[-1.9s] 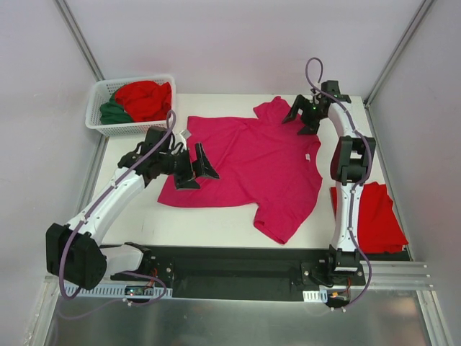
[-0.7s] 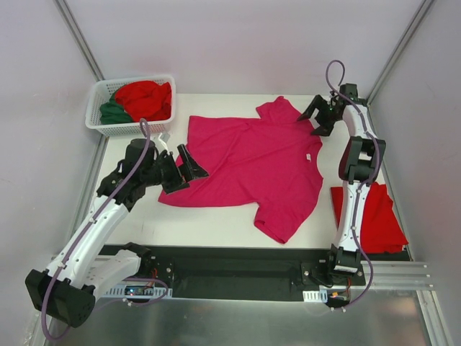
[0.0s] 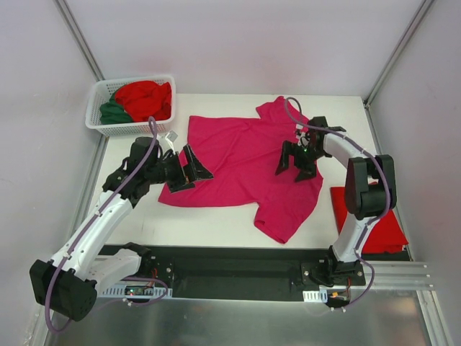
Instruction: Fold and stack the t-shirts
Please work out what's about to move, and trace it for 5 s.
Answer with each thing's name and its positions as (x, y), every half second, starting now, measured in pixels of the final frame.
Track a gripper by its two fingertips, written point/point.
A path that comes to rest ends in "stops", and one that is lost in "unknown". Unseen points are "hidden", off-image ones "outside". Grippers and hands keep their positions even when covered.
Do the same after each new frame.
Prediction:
magenta t-shirt: (254, 166) (254, 166) (256, 169) (259, 172) stops
robot's left gripper: (195, 184)/(212, 175) (194, 184)/(212, 175) (193, 157)/(211, 148) (195, 151)/(214, 145) (200, 133)/(219, 128) (191, 135)/(210, 130) (191, 135)/(210, 131) (196, 135)/(196, 135) (196, 131)/(196, 131) (196, 123)/(196, 123) (186, 125)/(206, 121)
robot's right gripper: (277, 173)/(295, 180) (275, 167)/(295, 170) (274, 183)/(295, 185) (282, 191)/(303, 192) (284, 194)/(306, 195) (279, 193)/(301, 194) (279, 195)/(301, 195) stops

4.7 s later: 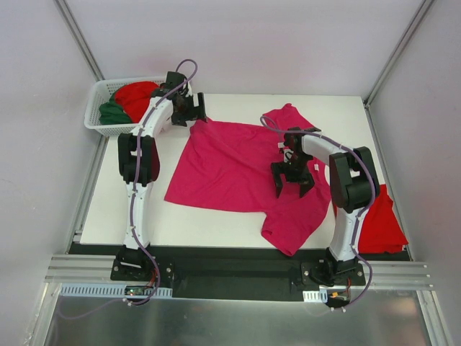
robot's left gripper: (186, 125)/(206, 121) (186, 128)/(207, 125) (170, 168)/(191, 160) (165, 184)/(186, 175) (167, 193)/(183, 184) (176, 191)/(177, 191) (170, 195)/(171, 195) (160, 196)/(161, 196) (146, 201)/(169, 193) (163, 157)/(185, 151) (185, 183)/(206, 177)
robot's right gripper: (278, 197)/(300, 196) (278, 197)/(300, 196) (277, 198)/(299, 197) (277, 198)/(298, 197) (276, 199)/(297, 197) (276, 199)/(297, 197) (276, 199)/(297, 197) (276, 199)/(297, 197) (276, 199)/(297, 197) (263, 184)/(284, 181) (243, 155)/(262, 154)

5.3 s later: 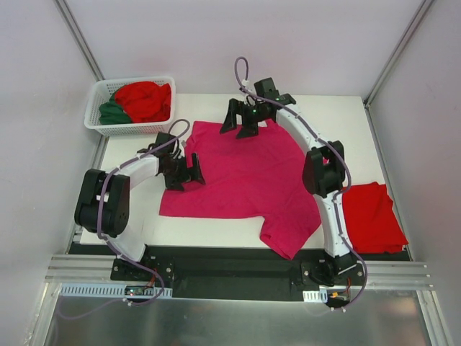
robot's left gripper: (184, 189)/(204, 183) (182, 195)/(202, 189) (182, 195)/(202, 189) (179, 193)/(200, 187) (168, 145)/(190, 139) (167, 137)/(188, 130) (177, 153)/(196, 145) (187, 150)/(193, 147) (186, 152)/(193, 149) (185, 153)/(190, 151) (182, 156)/(188, 153)
robot's right gripper: (221, 133)/(236, 138) (187, 140)/(195, 151) (185, 133)/(191, 141) (184, 143)/(191, 152) (194, 158)/(206, 164) (198, 174)/(212, 172) (213, 197)/(228, 186) (225, 205)/(242, 194) (228, 209)/(245, 197) (230, 211)/(247, 200) (230, 212)/(247, 201)

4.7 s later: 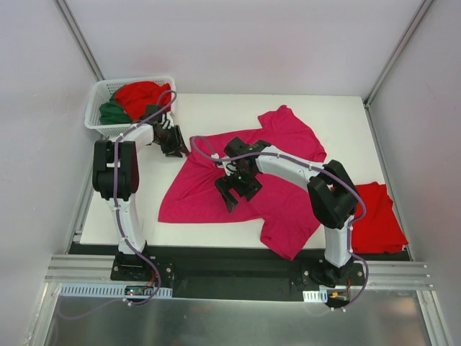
robot's left gripper: (183, 155)/(189, 153) (183, 155)/(188, 153) (184, 155)/(189, 153) (187, 153)/(188, 153) (184, 152)/(184, 152) (179, 132)/(179, 132) (167, 137)/(188, 130) (178, 134)/(198, 129) (188, 140)/(209, 139) (188, 140)/(209, 143) (193, 134)/(214, 140)
robot's right gripper: (230, 212)/(247, 201) (232, 215)/(249, 204) (233, 217)/(250, 206) (234, 218)/(251, 207) (234, 218)/(251, 207) (235, 220)/(252, 209) (235, 222)/(252, 212) (237, 225)/(254, 213) (241, 228)/(258, 217) (244, 230)/(261, 219) (246, 232)/(263, 220)

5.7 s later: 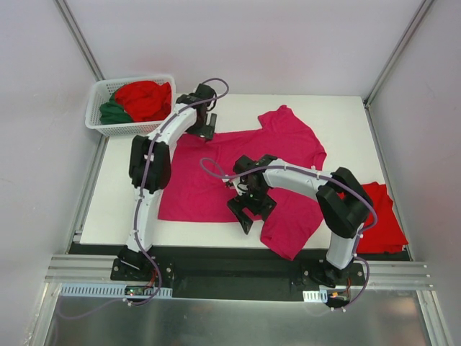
white basket with red and green clothes: (131, 105) (131, 105) (131, 105) (132, 105) (132, 105) (131, 108) (129, 113) (127, 119) (131, 128) (140, 129) (139, 133)
robot's left gripper: (181, 136)/(204, 141) (140, 129)/(166, 126) (154, 126)/(178, 125) (157, 130)/(180, 128) (151, 107)/(174, 105) (153, 127)/(176, 126) (165, 131)/(168, 132) (168, 135)/(172, 136) (166, 147)/(169, 148) (177, 155)/(180, 157) (168, 149)/(171, 150)
robot's right gripper: (246, 232)/(263, 220) (242, 228)/(259, 216) (245, 231)/(261, 219) (249, 236)/(265, 224) (250, 237)/(266, 224) (251, 237)/(267, 225) (250, 237)/(267, 225) (249, 239)/(265, 227) (245, 245)/(261, 232) (241, 245)/(255, 232) (241, 246)/(256, 232)

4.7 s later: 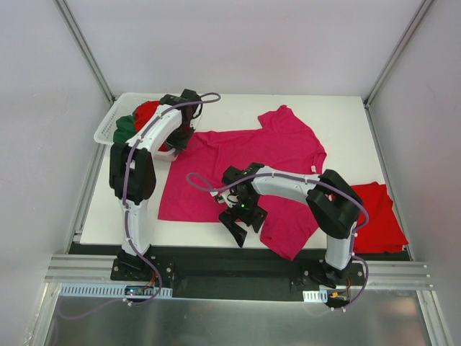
white basket with red and green clothes: (143, 128) (137, 136) (130, 144) (130, 144) (130, 144) (131, 136) (137, 128) (147, 133) (137, 135) (130, 134) (129, 131)
robot's left gripper: (171, 153)/(174, 155) (165, 151)/(168, 153) (141, 157)/(167, 166) (137, 169)/(158, 152) (133, 195)/(137, 170) (131, 187)/(133, 179) (121, 139)/(123, 137) (119, 162)/(122, 161) (88, 157)/(103, 153) (95, 164)/(120, 153) (128, 200)/(153, 188)
robot's right gripper: (241, 246)/(255, 232) (241, 246)/(255, 233) (240, 250)/(254, 236) (240, 252)/(254, 239) (238, 257)/(251, 242) (240, 257)/(253, 243) (239, 257)/(252, 243) (237, 259)/(250, 245) (236, 263)/(248, 249) stops

